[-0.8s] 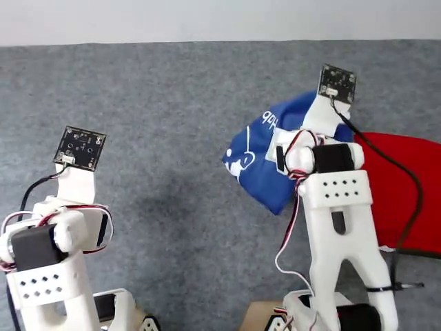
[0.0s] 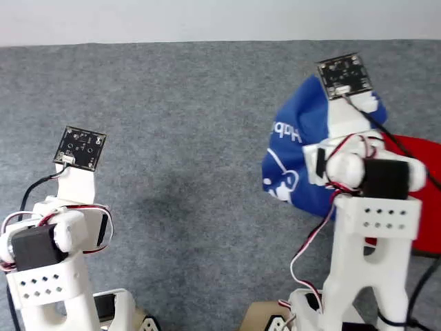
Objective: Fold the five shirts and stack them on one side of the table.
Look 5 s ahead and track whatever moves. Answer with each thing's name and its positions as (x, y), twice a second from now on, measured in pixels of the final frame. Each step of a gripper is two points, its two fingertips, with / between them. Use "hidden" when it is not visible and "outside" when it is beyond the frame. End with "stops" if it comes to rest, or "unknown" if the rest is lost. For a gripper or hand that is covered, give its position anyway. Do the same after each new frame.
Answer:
blue printed shirt: (327, 147) (351, 142) (369, 148) (389, 166) (399, 175) (404, 179) (407, 179) (406, 181) stops
right gripper: (348, 129)/(341, 130) (368, 123)/(362, 126) (387, 129)/(380, 132) (408, 147)/(401, 149) (420, 157)/(414, 160) (429, 163)/(422, 166) (440, 156)/(433, 161) (394, 170)/(387, 174) (381, 190)/(374, 192) (430, 192)/(423, 195) (438, 203)/(431, 207)

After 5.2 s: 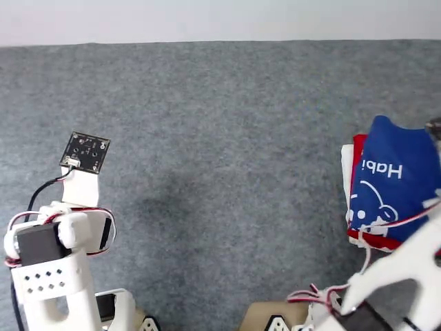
left gripper: (91, 212)/(83, 211) (91, 212)/(83, 211) (91, 212)/(83, 211) (89, 206)/(81, 205) (88, 199)/(79, 199) (91, 199)/(83, 200) (99, 210)/(92, 211) (101, 214)/(94, 215) stops
right gripper: (439, 199)/(433, 203) (400, 164)/(393, 167) (393, 174)/(386, 176) (382, 192)/(373, 192) (371, 211)/(359, 208) (349, 226)/(335, 220) (326, 233)/(310, 225) (320, 233)/(304, 227) (319, 238)/(308, 234) (318, 242)/(311, 240) (318, 242)/(311, 240)

